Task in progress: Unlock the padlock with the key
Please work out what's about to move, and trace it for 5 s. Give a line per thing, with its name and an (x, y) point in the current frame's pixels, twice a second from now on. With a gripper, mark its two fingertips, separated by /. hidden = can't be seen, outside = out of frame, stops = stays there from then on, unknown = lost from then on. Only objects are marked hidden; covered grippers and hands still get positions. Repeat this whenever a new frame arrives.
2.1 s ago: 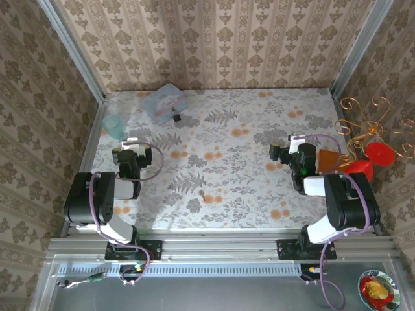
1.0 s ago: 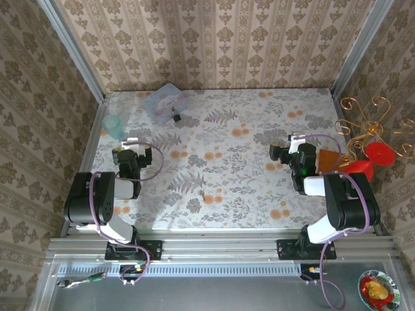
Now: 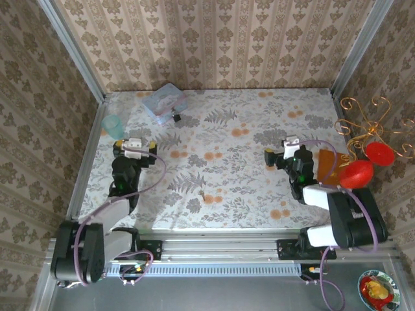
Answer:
robot's left gripper: (126, 140)/(151, 142) (133, 130)/(158, 128) (134, 152)/(153, 146) (137, 171)/(156, 164) (133, 174)/(153, 168) (130, 177)/(151, 170) (127, 179)/(148, 171) (126, 179)/(147, 171) (126, 179)/(147, 171) (126, 179)/(146, 170) (134, 175)/(155, 169)
robot's right gripper: (269, 149)/(291, 145) (234, 137)/(256, 128) (243, 133)/(265, 132) (210, 161)/(229, 156) (195, 189)/(206, 181) (198, 196)/(204, 188) (200, 196)/(206, 187) (200, 194)/(205, 188) (201, 193)/(204, 189) (203, 193)/(206, 189) (210, 187)/(210, 187)

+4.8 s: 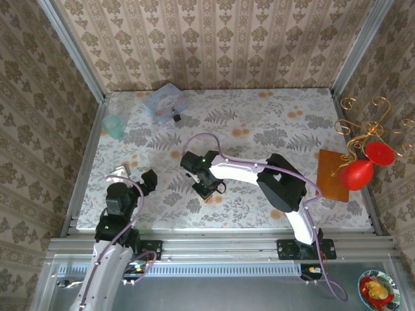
small brass key: (206, 198) (206, 182) (208, 170) (208, 167) (207, 168) (206, 169) stops
robot's left gripper: (129, 177)/(150, 170) (150, 170)/(168, 169) (183, 167)/(197, 178) (201, 165)/(207, 176) (205, 169)/(208, 174) (206, 171)/(208, 174) stops
robot's right gripper: (208, 192)/(208, 191) (208, 179)/(209, 179) (207, 166)/(207, 166) (207, 163)/(207, 163) (205, 163)/(206, 163) (205, 162)/(205, 162) (205, 162)/(205, 162) (205, 161)/(205, 161) (205, 161)/(205, 162) (204, 163)/(205, 163) (217, 158)/(225, 157)

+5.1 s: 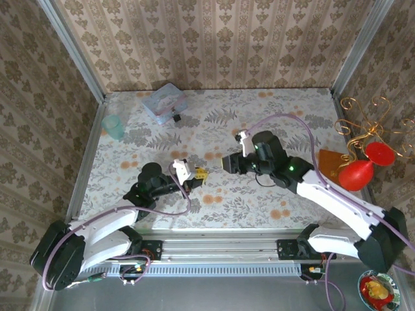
small brass key: (206, 172) (213, 181) (215, 188) (215, 189) (215, 190) (215, 190) (215, 167) (204, 153) (195, 155) (193, 150) (193, 149)
robot's left gripper: (207, 173)/(208, 174) (214, 182)/(214, 182) (216, 188)/(216, 188) (216, 191)/(216, 192) (216, 192)/(216, 193) (216, 193)/(216, 194) (196, 155)/(201, 161) (187, 149)/(191, 146) (189, 150)/(190, 145) (189, 148)/(190, 144) (192, 146)/(192, 144)
robot's right gripper: (222, 161)/(229, 158) (221, 184)/(224, 177) (217, 192)/(219, 186) (217, 193)/(219, 187) (216, 194)/(217, 189) (217, 192)/(217, 192) (216, 165)/(216, 165) (208, 152)/(208, 153) (199, 156)/(199, 156) (197, 151)/(198, 152) (198, 150)/(198, 150)

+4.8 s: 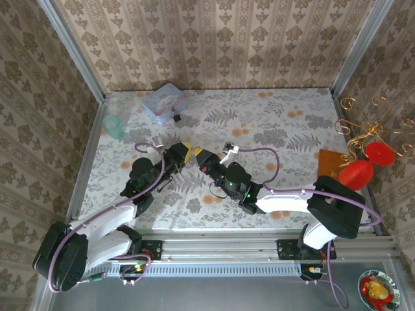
small brass key: (193, 149) (194, 148) (190, 141) (192, 143) (194, 145) (195, 146) (194, 146) (193, 146) (201, 151) (210, 157) (213, 161)
robot's left gripper: (191, 147)/(191, 144) (193, 144)/(193, 143) (187, 136)/(187, 136) (191, 140)/(191, 140) (195, 141)/(195, 141) (195, 142)/(195, 142) (194, 141)/(194, 140) (194, 139)/(194, 139) (179, 139)/(186, 136) (172, 134)/(182, 130) (171, 120)/(184, 115)
robot's right gripper: (198, 150)/(198, 150) (198, 149)/(198, 150) (206, 137)/(211, 142) (197, 148)/(201, 149) (199, 146)/(200, 147) (197, 145)/(197, 146) (196, 146)/(196, 147) (196, 146)/(196, 146) (202, 150)/(202, 151) (215, 158)/(215, 158) (217, 164)/(217, 164)

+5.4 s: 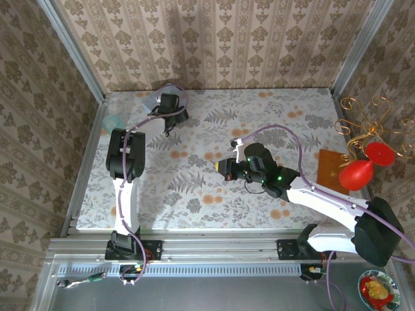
small brass key: (214, 164) (214, 164) (214, 164) (217, 167) (220, 168) (222, 168) (223, 169) (219, 172) stops
translucent blue plastic box: (165, 104) (163, 103) (163, 103) (166, 117) (172, 133) (179, 148) (181, 154) stops
robot's left gripper: (170, 118)/(183, 113) (170, 119)/(181, 115) (171, 118)/(177, 115) (170, 131)/(176, 129) (177, 159)/(182, 158) (187, 176)/(194, 174) (181, 179)/(193, 177) (181, 179)/(191, 177) (185, 174)/(192, 173) (189, 172)/(193, 171) (191, 172)/(193, 172)
robot's right gripper: (217, 165)/(217, 165) (217, 165)/(217, 165) (217, 166)/(217, 166) (220, 168)/(220, 168) (222, 167)/(223, 168) (225, 169)/(225, 169) (225, 170)/(226, 170) (220, 174)/(221, 174) stops

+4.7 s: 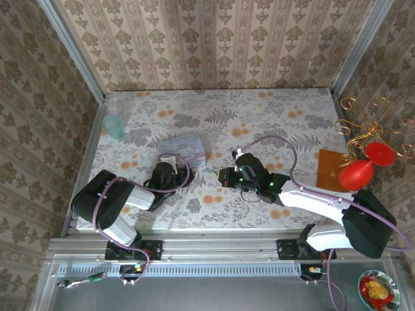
small brass key: (217, 174) (220, 174) (217, 177) (211, 180) (206, 179) (205, 177) (204, 174) stops
robot's right gripper: (219, 175)/(220, 175) (222, 174)/(223, 174) (220, 177)/(221, 177) (213, 181)/(214, 181) (209, 180)/(210, 181) (208, 179)/(208, 180) (207, 176)/(207, 176) stops

